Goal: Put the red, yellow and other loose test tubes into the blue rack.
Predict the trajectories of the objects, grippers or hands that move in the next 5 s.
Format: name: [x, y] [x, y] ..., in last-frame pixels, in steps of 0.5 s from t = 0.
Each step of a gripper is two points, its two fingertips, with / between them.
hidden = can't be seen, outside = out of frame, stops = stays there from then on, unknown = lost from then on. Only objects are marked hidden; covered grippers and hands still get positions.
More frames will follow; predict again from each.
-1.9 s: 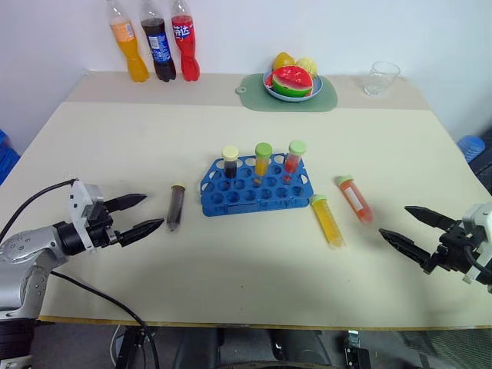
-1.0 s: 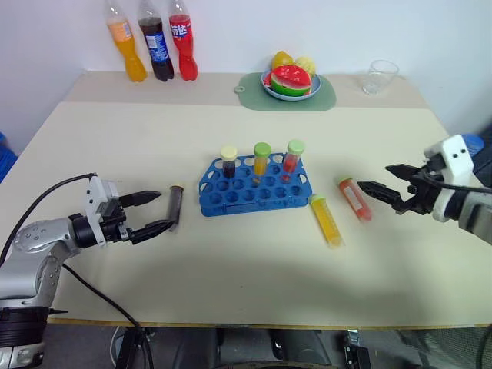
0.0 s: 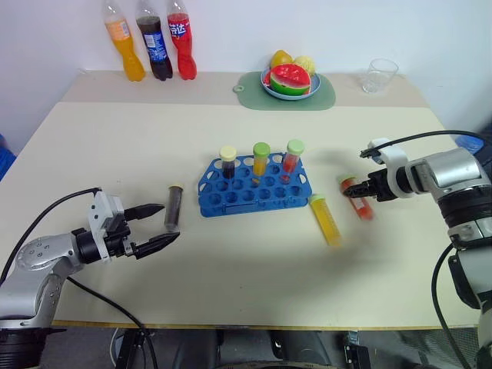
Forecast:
red test tube with white label: [357, 198] [338, 185] [304, 169] [293, 170] [291, 172] [292, 175] [292, 173] stops
yellow test tube with pale green cap: [327, 221] [327, 221] [327, 221] [327, 221] [324, 223] [329, 223] [337, 221] stops
left gripper: [165, 207]/[181, 233] [166, 202]/[183, 229] [172, 197]/[189, 223] [174, 197]/[191, 223] [181, 197]/[194, 225] [188, 193]/[197, 226] [191, 194]/[201, 227] stops
right gripper: [350, 188]/[343, 193] [335, 174]/[325, 186] [306, 155]/[292, 167] [295, 155]/[280, 165] [294, 159]/[279, 168] [298, 172]/[278, 190] [310, 167]/[285, 187] [298, 166]/[276, 191] [294, 169]/[280, 180] [295, 169]/[280, 178] [297, 167]/[282, 176]

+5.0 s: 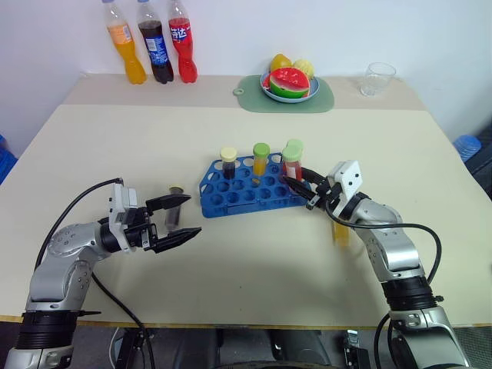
red test tube with white label: [294, 170] [293, 171] [297, 167] [301, 163] [304, 161] [306, 163] [307, 165] [307, 169] stops
left gripper: [191, 197]/[201, 228] [191, 196]/[201, 228] [191, 196]/[202, 228] [192, 197]/[203, 228] [192, 197]/[204, 228] [194, 194]/[205, 225] [195, 193]/[207, 225] [198, 194]/[209, 225] [202, 195]/[212, 226] [211, 209]/[217, 245] [212, 208]/[218, 246]
right gripper: [297, 167]/[282, 176] [296, 167]/[282, 176] [300, 164]/[286, 172] [305, 160]/[289, 167] [310, 158]/[293, 165] [310, 162]/[293, 166] [318, 168]/[299, 174] [336, 180]/[314, 192] [354, 196]/[329, 211] [348, 209]/[330, 218] [330, 211]/[320, 223]

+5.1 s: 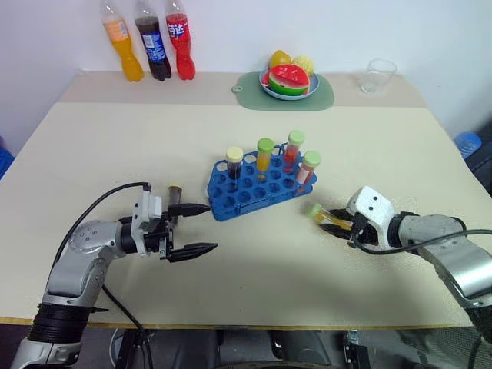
red test tube with white label: [307, 172] [307, 172] [307, 172] [308, 172] [309, 172] [315, 172] stops
yellow test tube with pale green cap: [333, 220] [285, 180] [269, 171] [270, 168] [272, 166] [280, 168] [284, 169] stops
blue test tube rack: [261, 183] [261, 183] [261, 183] [262, 182] [262, 182] [268, 186] stops
dark test tube with cream cap: [235, 168] [235, 168] [236, 168] [236, 168] [237, 168] [244, 172] [247, 175] stops
yellow test tube with bright green cap: [264, 159] [264, 159] [265, 159] [265, 159] [266, 159] [271, 162] stops
left gripper: [211, 208]/[218, 244] [211, 202]/[218, 238] [208, 201]/[217, 235] [207, 201]/[216, 235] [207, 201]/[217, 234] stops
right gripper: [327, 211]/[317, 224] [286, 166]/[272, 182] [273, 157]/[256, 168] [274, 155]/[257, 164] [275, 153]/[258, 161] [284, 157]/[267, 164] [291, 159]/[273, 167] [295, 157]/[274, 174] [300, 156]/[276, 180] [295, 159]/[274, 180] [289, 162]/[273, 175]

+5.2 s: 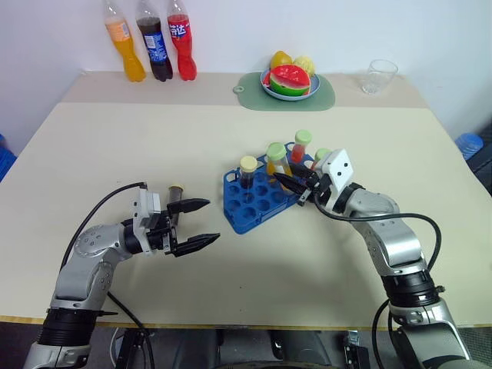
yellow test tube with pale green cap: [284, 168] [289, 173] [294, 180] [296, 184] [290, 188] [286, 191] [287, 191] [287, 190] [288, 190] [293, 191] [294, 191]
dark test tube with cream cap: [175, 208] [175, 208] [175, 208] [175, 208] [175, 208] [175, 208] [175, 208] [175, 208] [176, 207] [179, 206] [186, 202]
left gripper: [211, 201]/[221, 234] [211, 201]/[221, 234] [211, 200]/[221, 233] [212, 199]/[222, 232] [212, 199]/[223, 231] [208, 193]/[220, 222] [200, 184]/[216, 209] [192, 171]/[205, 185] [190, 165]/[194, 169] [188, 179]/[193, 187] [191, 184]/[196, 192]
right gripper: [287, 163]/[273, 174] [294, 169]/[279, 176] [303, 176]/[284, 186] [302, 180]/[276, 198] [294, 186]/[265, 203] [294, 185]/[265, 205] [300, 181]/[272, 205] [312, 182]/[289, 212] [323, 187]/[307, 223] [318, 183]/[304, 222] [318, 182]/[302, 219]

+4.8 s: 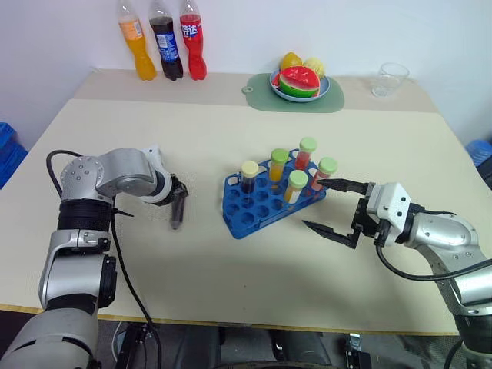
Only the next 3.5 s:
red test tube with white label: [321, 177] [321, 177] [321, 177] [320, 177] [320, 177] [317, 178] [310, 180] [300, 182]
yellow test tube with pale green cap: [294, 191] [294, 191] [294, 191] [292, 191] [292, 191] [291, 191] [280, 189] [266, 187]
dark test tube with cream cap: [178, 205] [199, 196] [219, 188] [251, 191] [266, 188] [266, 199] [250, 195] [231, 188]
blue test tube rack: [272, 194] [272, 194] [272, 194] [271, 194] [271, 194] [270, 195] [263, 191] [255, 185]
dark test tube with cream cap: [248, 181] [248, 181] [248, 181] [247, 181] [247, 181] [245, 182] [238, 176] [228, 168]
yellow test tube with bright green cap: [276, 169] [276, 169] [276, 169] [274, 169] [274, 169] [273, 170] [267, 167] [259, 163]
red test tube with pale green cap: [302, 157] [302, 157] [302, 157] [301, 157] [301, 157] [299, 158] [295, 159] [290, 160]
left gripper: [183, 187]/[187, 195] [204, 179]/[209, 186] [224, 171]/[231, 178] [257, 178]/[262, 190] [270, 174]/[278, 187] [269, 187]/[277, 201] [236, 178]/[249, 196] [194, 166]/[214, 188]
right gripper: [316, 181]/[301, 221] [321, 182]/[304, 218] [326, 183]/[307, 214] [345, 192]/[321, 220] [349, 202]/[324, 230] [351, 203]/[325, 231] [361, 202]/[333, 228] [374, 201]/[344, 224]

